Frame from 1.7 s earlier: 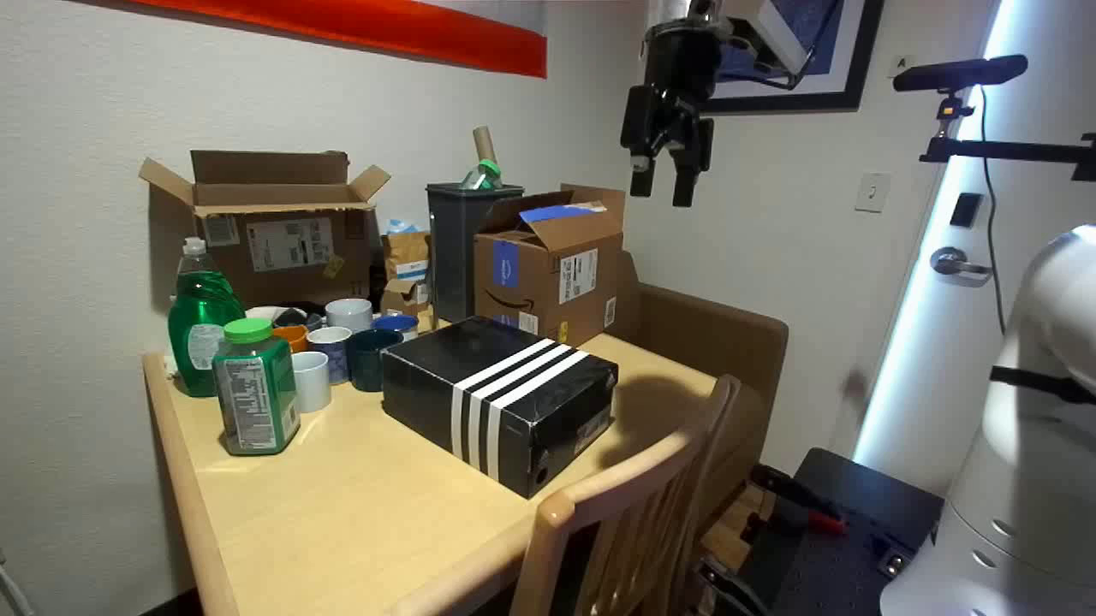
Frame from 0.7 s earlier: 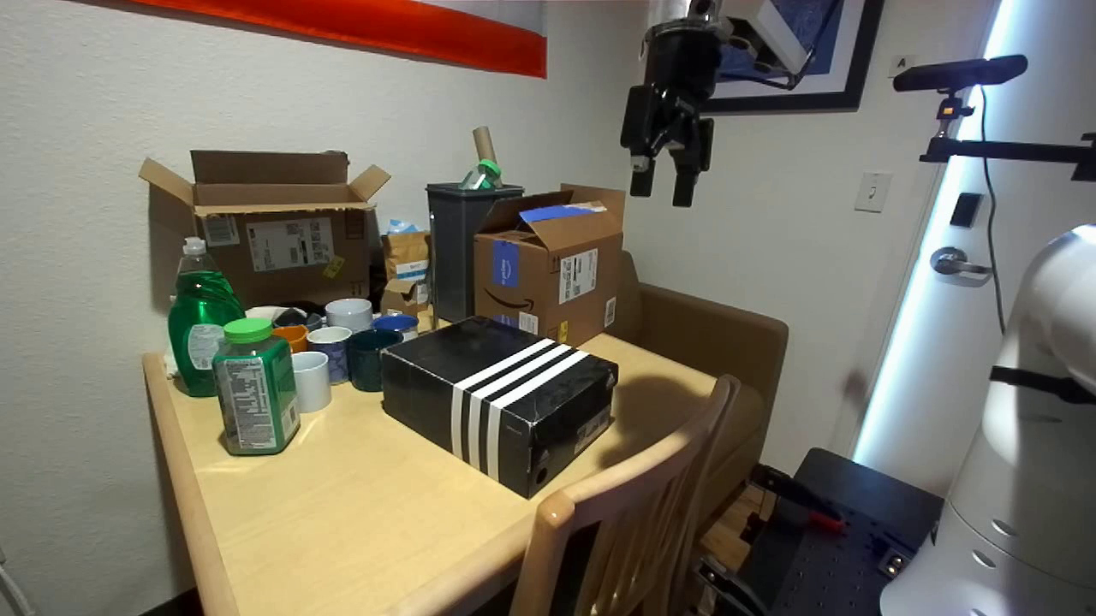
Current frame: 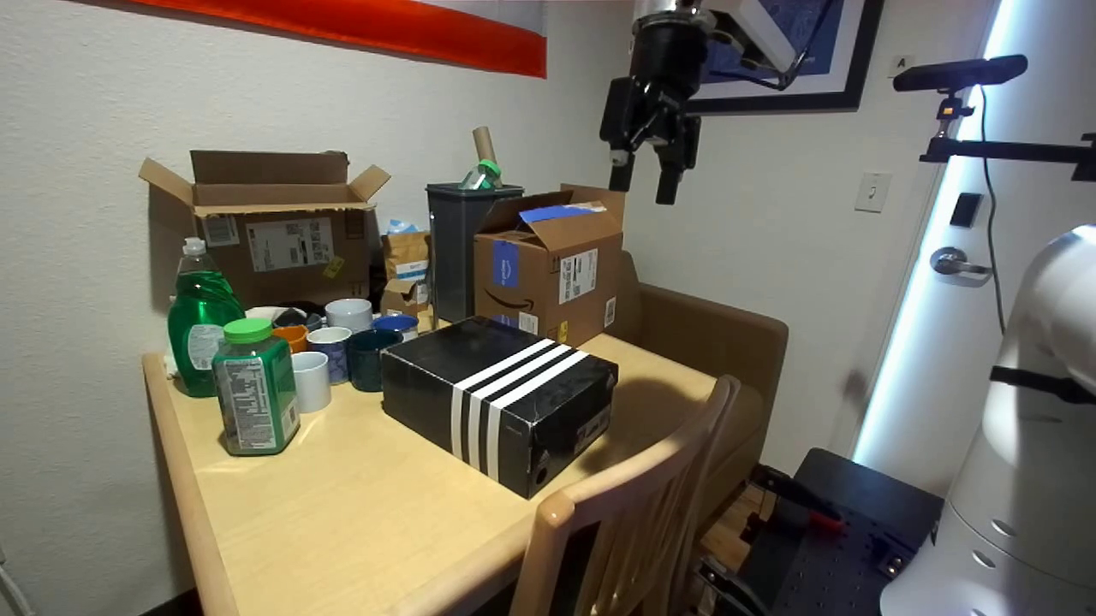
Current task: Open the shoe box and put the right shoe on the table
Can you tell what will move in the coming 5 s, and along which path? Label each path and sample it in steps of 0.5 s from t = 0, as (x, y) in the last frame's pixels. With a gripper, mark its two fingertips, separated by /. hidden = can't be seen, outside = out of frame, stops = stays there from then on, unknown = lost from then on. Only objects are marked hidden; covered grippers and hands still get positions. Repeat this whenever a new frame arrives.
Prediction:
gripper: (661, 204)/(620, 192) (616, 240)/(565, 233) (636, 270)/(590, 263) (633, 283)/(595, 281) (607, 305)/(575, 303) (589, 319)/(565, 317) (583, 331)/(564, 329) (579, 343)/(560, 337) (580, 349)/(561, 344) stops

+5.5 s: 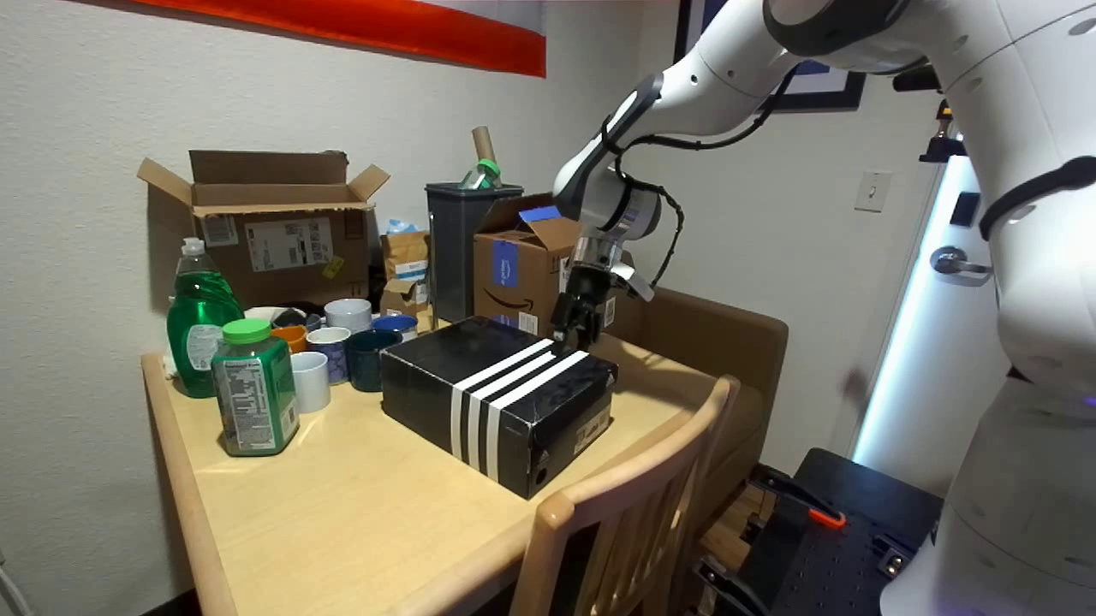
gripper: (579, 363)/(559, 356) (569, 372)/(551, 362) (571, 373)/(555, 361) (573, 369)/(558, 357) (570, 369)/(555, 357) (566, 376)/(552, 365) (566, 368)/(553, 357) (566, 366)/(555, 355) (568, 357)/(558, 346) (565, 351)/(557, 343) (554, 323)/(546, 316)

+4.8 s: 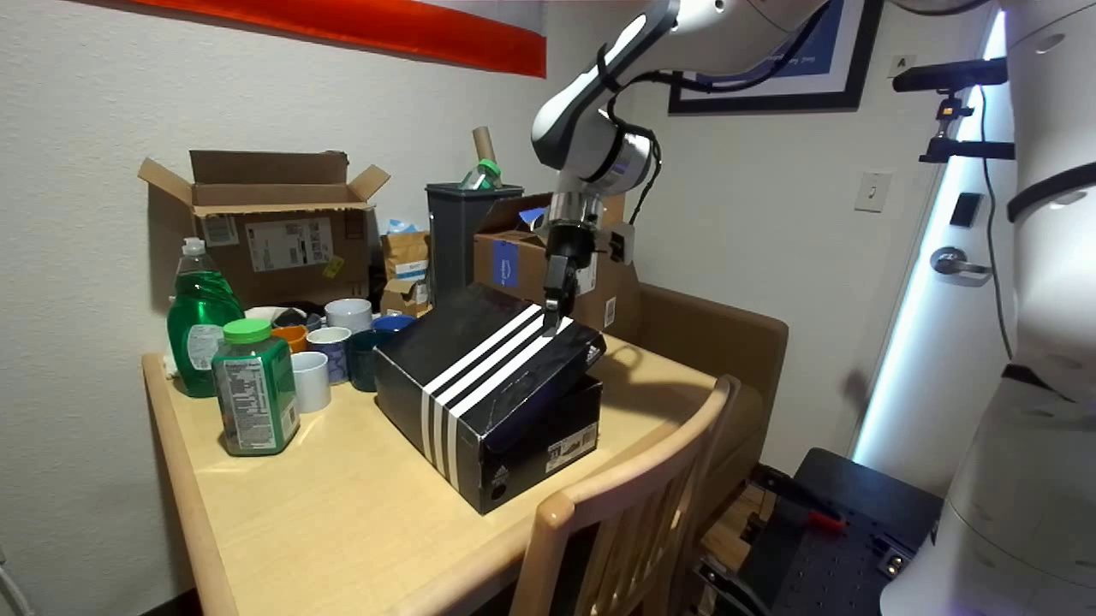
black shoe box with white stripes: (488, 397) (484, 391) (480, 385) (476, 380) (468, 380) (460, 382) (457, 386) (448, 397) (439, 399) (430, 400) (430, 400)
gripper: (558, 336)/(551, 328) (547, 314)/(540, 309) (519, 293)/(507, 288) (482, 267)/(460, 266) (426, 236)/(385, 245) (406, 217)/(357, 228) (411, 185)/(360, 189) (442, 187)/(390, 178) (468, 229)/(417, 219) (470, 293)/(419, 286) (475, 345)/(424, 343)

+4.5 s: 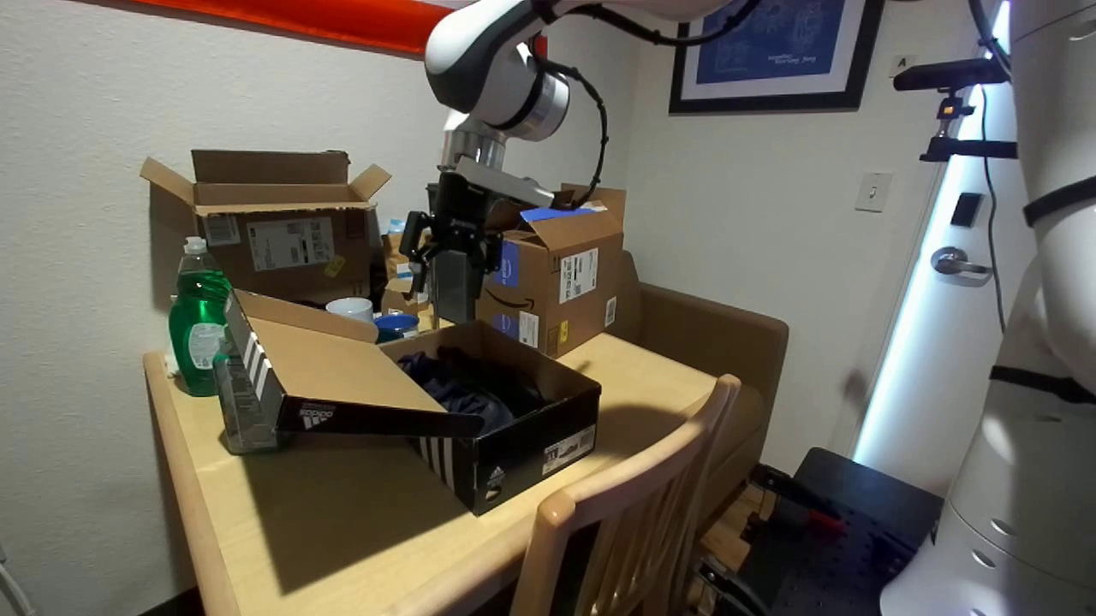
black shoe box with white stripes: (430, 400) (430, 400) (430, 400) (430, 400) (430, 400) (430, 400) (430, 400) (423, 398) (413, 395) stops
navy right-foot sneaker: (459, 406) (459, 406) (459, 406) (459, 406) (459, 406) (459, 406) (459, 406) (454, 403) (448, 400) (456, 386) (474, 364)
gripper: (471, 297)/(420, 291) (475, 349)/(424, 347) (466, 359)/(415, 357) (466, 326)/(418, 321) (467, 337)/(419, 335) (466, 341)/(418, 339) (455, 365)/(408, 365) (437, 383)/(415, 383) (436, 378)/(427, 378) (440, 358)/(431, 358) (455, 331)/(446, 332)

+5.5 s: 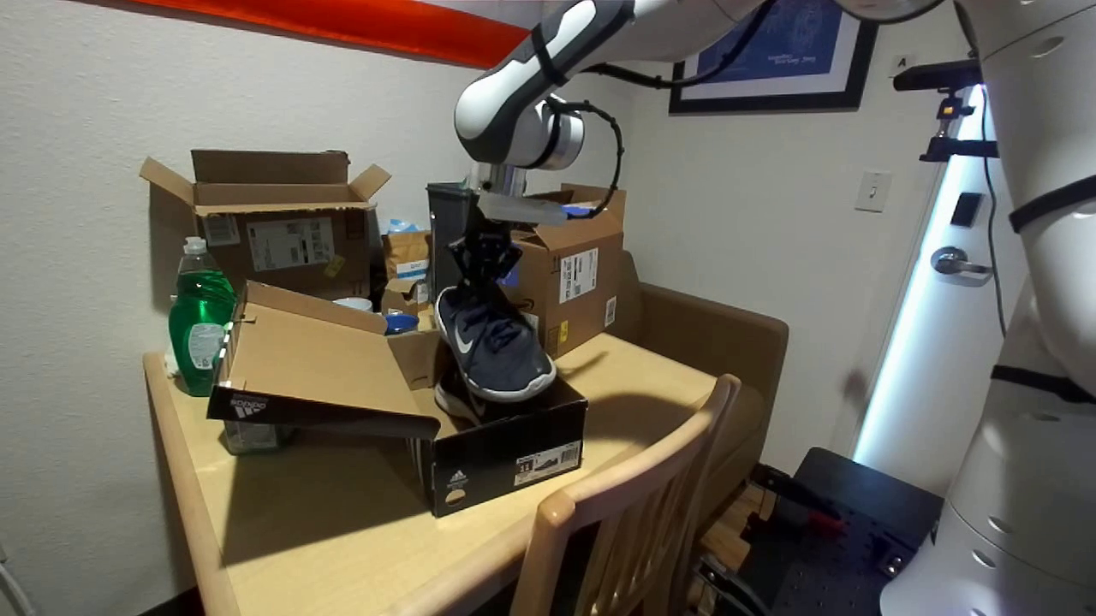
navy right-foot sneaker: (493, 344) (557, 350) (615, 358) (624, 362) (619, 367) (622, 359) (617, 361) (601, 380) (595, 385) stops
gripper: (482, 300)/(473, 301) (545, 310)/(536, 311) (610, 323)/(601, 323) (640, 330)/(631, 327) (641, 334)/(632, 331) (642, 332)/(634, 329) (660, 309)/(652, 306) (635, 348)/(627, 344) (623, 369)/(616, 365) (631, 369)/(615, 361) (652, 360)/(616, 341)

